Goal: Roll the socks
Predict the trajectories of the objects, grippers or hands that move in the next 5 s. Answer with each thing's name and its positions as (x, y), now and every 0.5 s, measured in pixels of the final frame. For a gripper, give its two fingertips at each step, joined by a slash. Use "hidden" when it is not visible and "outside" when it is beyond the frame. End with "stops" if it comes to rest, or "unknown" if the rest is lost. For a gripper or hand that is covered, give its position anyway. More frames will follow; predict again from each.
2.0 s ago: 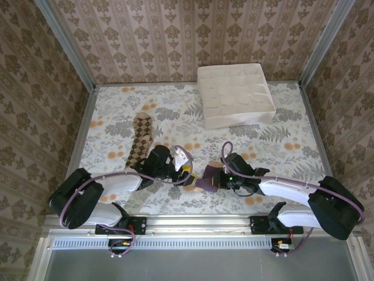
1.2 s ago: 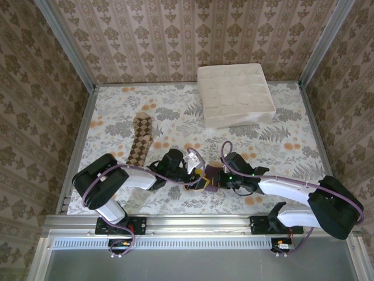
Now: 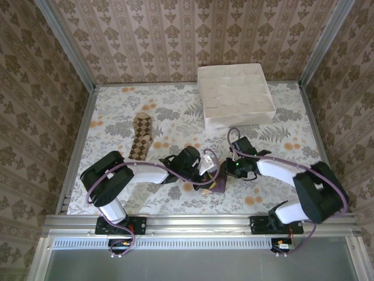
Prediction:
purple sock: (216, 179) (213, 177) (209, 174) (209, 173) (209, 173) (209, 171) (209, 169) (209, 169) (211, 168) (211, 172) (211, 174)
robot's left gripper: (214, 183)/(214, 183) (212, 183)/(212, 184) (208, 175)/(208, 176) (208, 175)/(208, 175) (208, 174)/(209, 175) (202, 164)/(204, 170) (199, 176)/(198, 186) (204, 177)/(202, 187) (206, 177)/(205, 180) (205, 177)/(205, 178) (206, 181)/(206, 182)
robot's right gripper: (222, 172)/(226, 173) (210, 166)/(210, 166) (207, 160)/(215, 161) (217, 176)/(225, 178) (214, 177)/(220, 178) (213, 176)/(217, 177) (213, 176)/(217, 177) (213, 176)/(217, 177) (214, 175)/(218, 176) (214, 165)/(222, 166) (217, 171)/(225, 172)

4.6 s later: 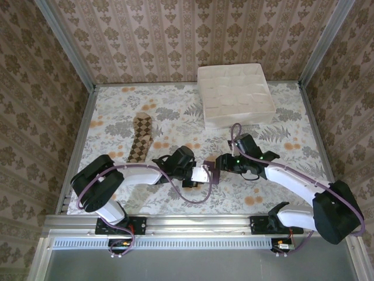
purple sock: (211, 173) (211, 174) (211, 175) (212, 175) (213, 174) (214, 174) (213, 176) (211, 180) stops
robot's left gripper: (205, 179)/(205, 180) (207, 180)/(207, 181) (210, 179)/(210, 180) (204, 176)/(204, 181) (205, 176)/(203, 190) (207, 179)/(207, 183) (207, 182)/(207, 183) (203, 189)/(203, 190) (201, 185)/(201, 185) (203, 182)/(203, 183) (204, 181)/(204, 182)
robot's right gripper: (216, 165)/(224, 166) (217, 171)/(225, 173) (215, 176)/(222, 178) (217, 177)/(217, 177) (216, 176)/(217, 176) (216, 176)/(216, 176) (213, 169)/(220, 170) (214, 176)/(216, 176) (206, 175)/(207, 175) (209, 171)/(215, 171) (211, 175)/(219, 175)

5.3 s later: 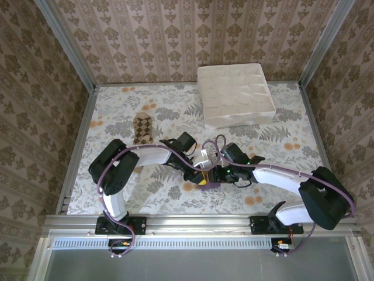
purple sock: (209, 179) (206, 179) (206, 179) (206, 178) (207, 177) (207, 175) (207, 172) (208, 172) (208, 172) (206, 171) (204, 169)
robot's left gripper: (204, 181)/(204, 181) (199, 176)/(200, 182) (196, 173)/(196, 186) (201, 176)/(199, 189) (201, 178)/(201, 184) (200, 177)/(200, 180) (201, 172)/(202, 175) (203, 173)/(203, 176) (203, 173)/(203, 176) (202, 173)/(203, 175) (200, 173)/(200, 175)
robot's right gripper: (209, 179)/(216, 179) (208, 177)/(211, 177) (207, 177)/(211, 177) (207, 177)/(211, 177) (207, 176)/(211, 177) (208, 174)/(216, 173) (218, 160)/(227, 153) (226, 177)/(231, 165) (218, 183)/(219, 170) (214, 178)/(214, 167) (210, 173)/(210, 167)

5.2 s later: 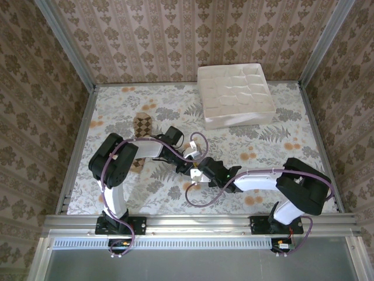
purple sock: (202, 167) (200, 166) (198, 165) (199, 156) (199, 159) (195, 162) (194, 163) (194, 156) (195, 124) (209, 99) (218, 100)
robot's left gripper: (199, 172)/(199, 174) (192, 169)/(193, 176) (183, 150)/(187, 163) (186, 152)/(193, 174) (192, 147)/(197, 169) (191, 148)/(192, 171) (192, 158)/(190, 171) (190, 158)/(190, 159) (189, 127)/(189, 128) (205, 102)/(206, 103) (215, 100)/(215, 101)
robot's right gripper: (209, 169)/(209, 169) (205, 174)/(205, 172) (207, 171)/(208, 169) (209, 163)/(210, 161) (206, 165)/(206, 163) (203, 171)/(203, 169) (200, 175)/(200, 173) (199, 171)/(199, 160) (219, 135)/(230, 127) (235, 107)/(245, 108) (234, 110)/(241, 111)

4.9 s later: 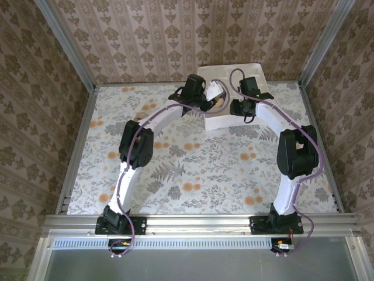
purple sock: (219, 99) (217, 102) (216, 103) (214, 103) (212, 103) stops
robot's left gripper: (215, 99)/(215, 100) (213, 102)/(213, 103) (209, 101)/(209, 101) (209, 103)/(209, 104) (204, 106)/(204, 106) (203, 105)/(204, 106) (208, 101)/(209, 102) (207, 103)/(213, 111) (199, 83)/(208, 95) (148, 107)/(159, 113) (136, 139)/(143, 139)
robot's right gripper: (234, 110)/(241, 111) (234, 109)/(241, 110) (234, 109)/(241, 110) (234, 109)/(240, 110) (234, 109)/(240, 110) (234, 109)/(240, 110) (233, 109)/(240, 110) (233, 109)/(239, 109) (232, 109)/(239, 109) (220, 106)/(228, 105) (191, 135)/(199, 131)

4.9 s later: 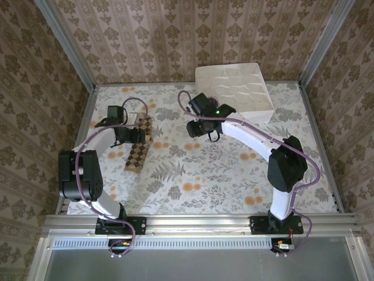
brown argyle sock: (140, 142) (140, 142) (155, 142) (186, 152) (186, 152) (187, 151) (190, 148) (189, 149) (191, 152) (192, 153) (192, 156)
robot's left gripper: (134, 137)/(143, 137) (140, 143)/(148, 142) (159, 144)/(166, 143) (187, 154)/(195, 154) (158, 145)/(167, 144) (139, 160)/(148, 158) (146, 157)/(154, 156) (173, 163)/(179, 176) (179, 169)/(182, 182) (185, 176)/(186, 182) (190, 175)/(190, 176)
robot's right gripper: (192, 130)/(200, 127) (202, 152)/(210, 149) (208, 156)/(216, 153) (206, 170)/(212, 165) (179, 185)/(184, 177) (173, 185)/(177, 176) (187, 175)/(188, 175) (187, 175)/(187, 175) (191, 179)/(191, 179) (191, 180)/(191, 180) (192, 183)/(197, 177)

